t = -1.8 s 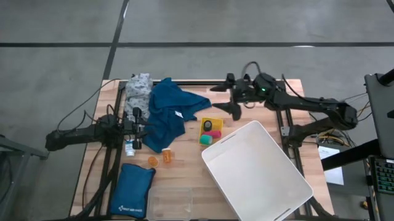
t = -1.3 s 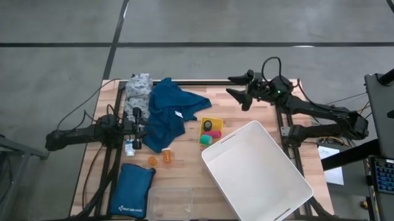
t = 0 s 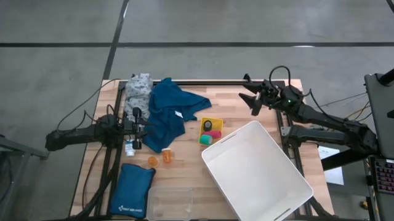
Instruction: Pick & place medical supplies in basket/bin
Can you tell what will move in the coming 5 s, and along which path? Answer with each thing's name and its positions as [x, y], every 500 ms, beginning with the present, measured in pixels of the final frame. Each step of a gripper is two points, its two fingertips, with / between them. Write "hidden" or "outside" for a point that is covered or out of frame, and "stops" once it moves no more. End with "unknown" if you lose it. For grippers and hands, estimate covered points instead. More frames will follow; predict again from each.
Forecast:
robot's left gripper: [156, 125]/[156, 130] [156, 125]/[156, 130] [156, 125]/[156, 130] [156, 125]/[156, 130] [156, 124]/[156, 129] [152, 119]/[152, 122] [158, 108]/[159, 110] [154, 110]/[158, 111] [139, 139]/[144, 139] [131, 156]/[136, 156] [127, 159]/[133, 158]

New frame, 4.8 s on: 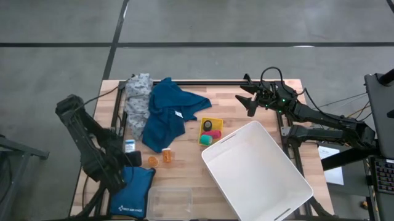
white medicine bottle: [130, 148] [130, 148] [130, 148] [130, 148] [130, 148] [130, 148] [132, 149] [132, 150] [131, 152] [129, 156] [133, 167]
robot's left gripper: [127, 158]/[132, 158] [126, 158]/[132, 158] [127, 156]/[134, 155] [126, 154]/[137, 154] [126, 153]/[137, 152] [128, 154]/[137, 153] [129, 154]/[135, 154] [130, 158]/[137, 157] [129, 160]/[136, 159] [127, 163]/[133, 160] [126, 179]/[133, 174]

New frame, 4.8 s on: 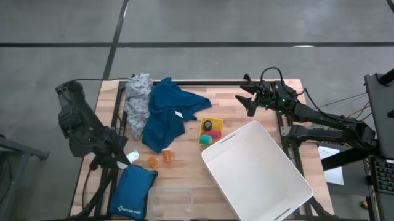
white medicine bottle: [128, 160] [140, 178] [153, 185] [158, 189] [157, 193] [156, 196] [157, 198] stops
robot's left gripper: [125, 169]/[131, 165] [137, 188]/[143, 182] [151, 196]/[158, 192] [152, 205]/[160, 202] [151, 207]/[159, 204] [150, 205]/[158, 202] [150, 202]/[159, 199] [155, 207]/[163, 204] stops

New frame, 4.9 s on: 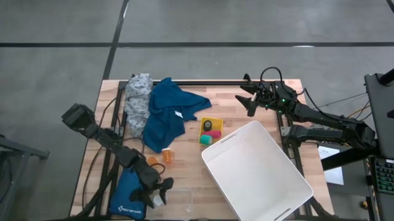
robot's left gripper: [154, 209]/[165, 205] [153, 196]/[163, 192] [159, 173]/[168, 168] [158, 150]/[168, 147] [154, 141]/[163, 141] [159, 143]/[169, 143] [157, 147]/[168, 147] [160, 148]/[172, 147] [158, 149]/[171, 147] [159, 150]/[172, 148] [160, 152]/[173, 151]

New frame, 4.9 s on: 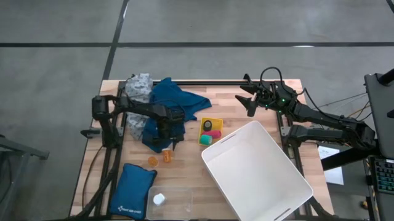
orange pill bottle with white cap: [167, 155] [167, 155] [166, 155] [166, 155] [167, 154] [165, 147] [159, 139] [159, 141] [159, 143] [160, 147] [165, 160]
robot's left gripper: [161, 152]/[173, 151] [160, 153]/[172, 152] [160, 153]/[171, 152] [162, 153]/[170, 152] [163, 152]/[171, 151] [161, 142]/[169, 140] [155, 134]/[163, 131] [155, 129]/[163, 129] [155, 133]/[162, 136] [158, 141]/[165, 146] [164, 154]/[170, 162]

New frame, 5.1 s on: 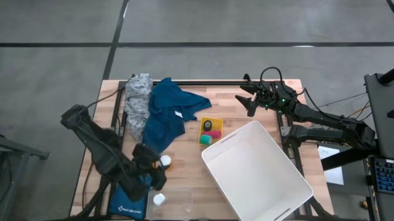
orange pill bottle with white cap: [166, 163] [164, 182] [165, 192] [163, 201] [160, 208] stops
robot's left gripper: [164, 158]/[170, 166] [163, 176]/[167, 186] [166, 184]/[170, 194] [163, 194]/[165, 206] [161, 203]/[162, 215] stops

